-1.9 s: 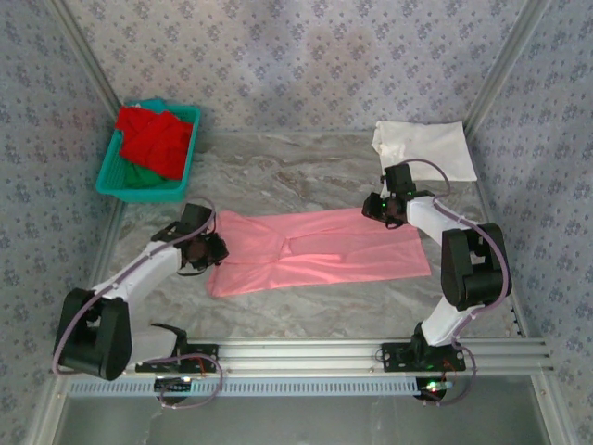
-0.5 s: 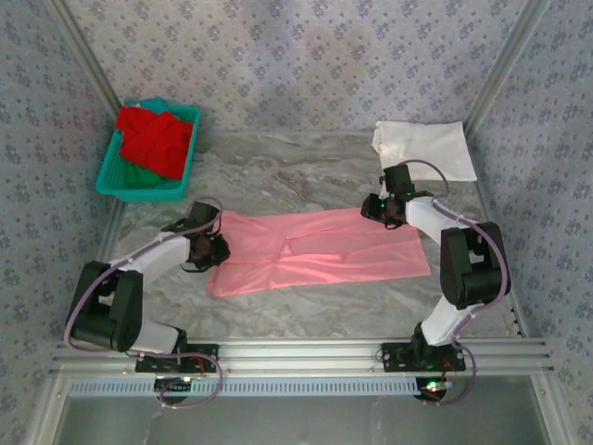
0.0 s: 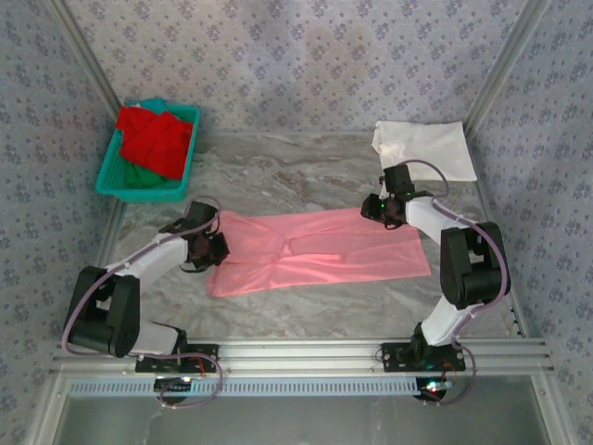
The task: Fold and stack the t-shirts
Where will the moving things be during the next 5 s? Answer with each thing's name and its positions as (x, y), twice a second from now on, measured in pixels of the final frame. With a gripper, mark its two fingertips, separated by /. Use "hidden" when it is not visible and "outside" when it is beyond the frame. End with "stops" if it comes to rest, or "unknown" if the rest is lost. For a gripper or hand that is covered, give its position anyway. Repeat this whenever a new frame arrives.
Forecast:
robot's left gripper: (221, 256)/(221, 256) (224, 258)/(224, 258) (226, 271)/(226, 271) (225, 277)/(225, 277) (212, 266)/(218, 261) (216, 258)/(224, 253) stops
robot's right gripper: (365, 211)/(374, 214) (365, 211)/(374, 214) (360, 213)/(368, 216) (296, 246)/(305, 247) (276, 249)/(286, 250) (268, 251)/(278, 252) (267, 253)/(277, 254) (269, 255)/(269, 255) (272, 252)/(277, 252) (271, 255)/(282, 256) (275, 255)/(275, 255)

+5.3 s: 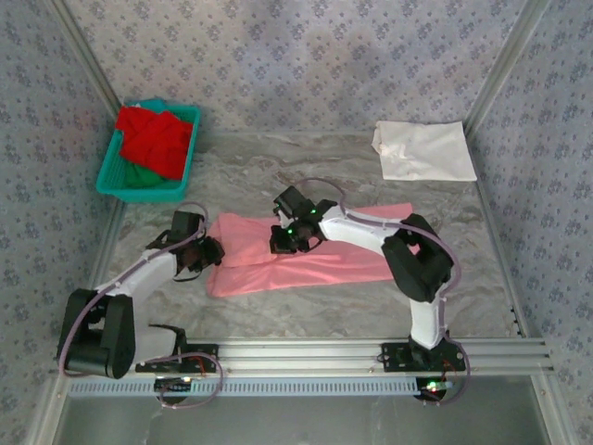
pink t-shirt: (315, 249) (315, 250) (315, 250) (315, 250) (322, 251) (328, 245) (328, 232) (328, 232) (329, 230) (321, 230) (309, 234)
robot's left gripper: (214, 256)/(220, 252) (212, 257)/(218, 254) (218, 230)/(223, 227) (235, 235)/(237, 234) (220, 245)/(222, 244) (226, 230)/(228, 229) (236, 173)/(238, 173) (242, 191)/(242, 191) (252, 217)/(252, 217) (255, 186)/(255, 186) (278, 169)/(278, 169)
robot's right gripper: (274, 251)/(275, 251) (282, 261)/(289, 262) (296, 233)/(305, 234) (355, 222)/(363, 224) (380, 228)/(387, 232) (382, 228)/(392, 234) (384, 207)/(397, 213) (369, 211)/(369, 211) (366, 216)/(366, 216) (355, 238)/(355, 238) (315, 247)/(316, 247)

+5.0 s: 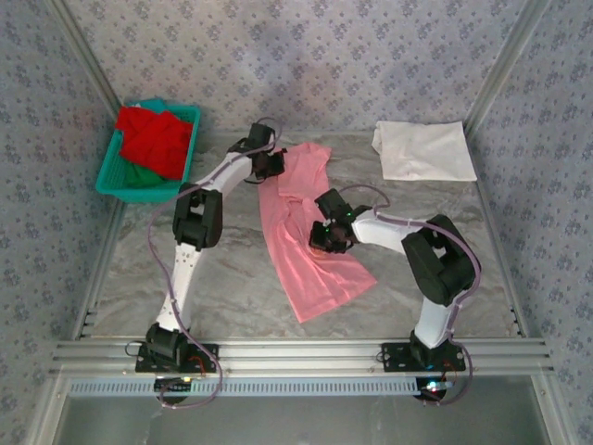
pink t-shirt: (309, 234) (310, 233) (310, 233) (312, 229) (314, 226) (314, 224) (310, 225) (306, 227) (304, 228) (305, 226) (305, 218)
robot's left gripper: (279, 170)/(279, 170) (268, 164)/(268, 164) (255, 172)/(255, 172) (293, 248)/(293, 248) (293, 284)/(293, 284) (283, 287)/(283, 287) (260, 282)/(260, 282) (259, 198)/(259, 198) (272, 182)/(272, 182) (277, 177)/(277, 177) (278, 161)/(278, 161)
robot's right gripper: (315, 245)/(316, 246) (332, 206)/(334, 207) (319, 191)/(320, 191) (323, 168)/(324, 168) (328, 164)/(336, 167) (353, 172)/(365, 177) (349, 208)/(362, 211) (330, 179)/(340, 180) (322, 182)/(325, 183) (324, 179)/(325, 180) (319, 169)/(323, 171)

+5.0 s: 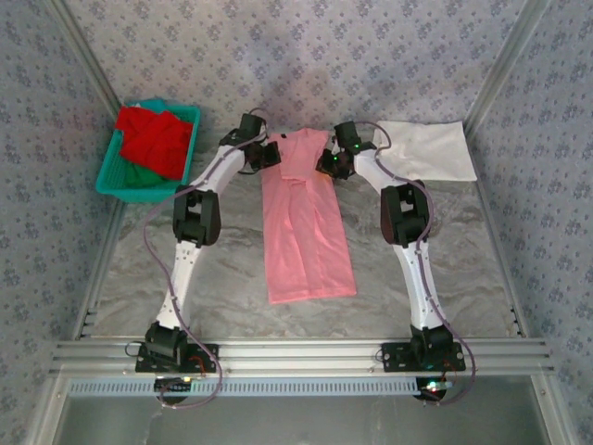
pink t-shirt: (305, 218) (305, 218) (305, 218) (305, 218) (305, 218) (305, 218) (303, 218) (299, 216) (299, 209) (299, 200) (299, 193)
robot's left gripper: (278, 161)/(278, 161) (251, 160)/(261, 157) (244, 247)/(253, 244) (264, 290)/(271, 289) (265, 302)/(272, 301) (266, 303)/(271, 302) (270, 295)/(270, 295) (258, 300)/(258, 300) (252, 281)/(252, 281) (262, 222)/(262, 222) (256, 199)/(256, 199)
robot's right gripper: (319, 169)/(323, 171) (322, 151)/(335, 155) (344, 247)/(358, 249) (343, 276)/(357, 277) (342, 282)/(357, 282) (342, 286)/(356, 285) (343, 290)/(345, 290) (337, 297)/(338, 297) (336, 287)/(336, 287) (325, 228)/(325, 228) (328, 204)/(328, 204)

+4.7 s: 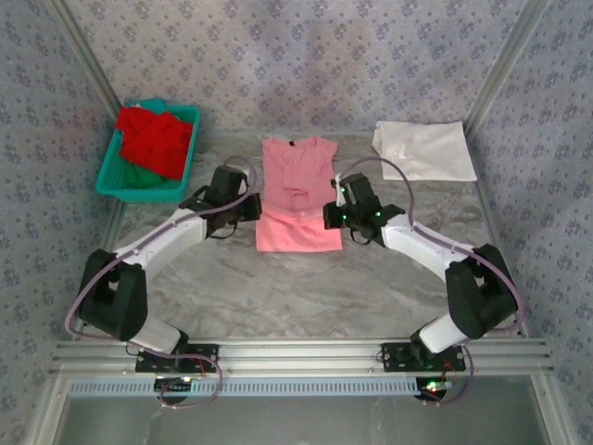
pink t-shirt: (299, 196) (299, 192) (299, 188) (299, 188) (298, 201) (296, 215) stops
robot's left gripper: (258, 207)/(258, 207) (261, 192)/(261, 192) (242, 177)/(250, 176) (267, 224)/(271, 223) (264, 237)/(267, 237) (247, 249)/(257, 248) (235, 257)/(249, 253) (251, 265)/(263, 261) (255, 268)/(264, 265) (256, 267)/(259, 266) (256, 266)/(256, 266)
robot's right gripper: (326, 212)/(327, 212) (326, 196)/(327, 196) (328, 179)/(336, 180) (319, 226)/(320, 226) (322, 242)/(322, 242) (331, 252)/(338, 253) (347, 253)/(361, 257) (334, 266)/(347, 269) (331, 265)/(344, 268) (326, 259)/(336, 261) (330, 263)/(332, 264)

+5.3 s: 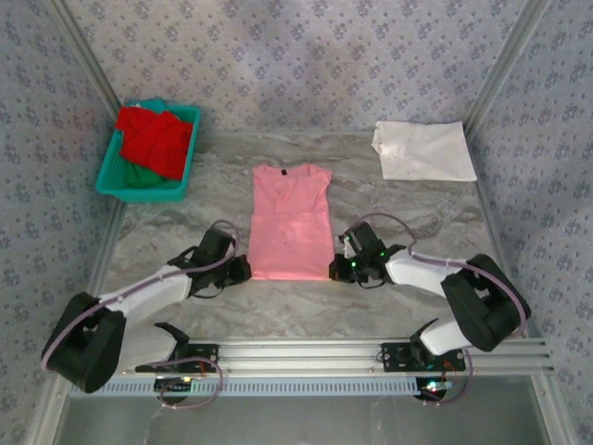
pink t-shirt: (291, 223) (288, 238) (286, 222) (285, 217) (286, 213) (287, 210) (288, 210) (291, 211) stops
robot's left gripper: (249, 272)/(249, 272) (245, 280)/(245, 280) (245, 211)/(245, 211) (244, 193)/(244, 193) (243, 186)/(243, 186) (235, 174)/(249, 170) (253, 207)/(264, 204) (238, 230)/(249, 227) (249, 203)/(260, 201) (260, 211)/(270, 209) (260, 210)/(270, 208)
robot's right gripper: (330, 274)/(331, 274) (329, 279)/(329, 279) (326, 213)/(326, 213) (322, 190)/(322, 190) (323, 186)/(324, 186) (323, 173)/(331, 175) (302, 200)/(305, 201) (309, 200)/(313, 201) (312, 175)/(328, 180) (320, 201)/(339, 205) (312, 203)/(327, 206)

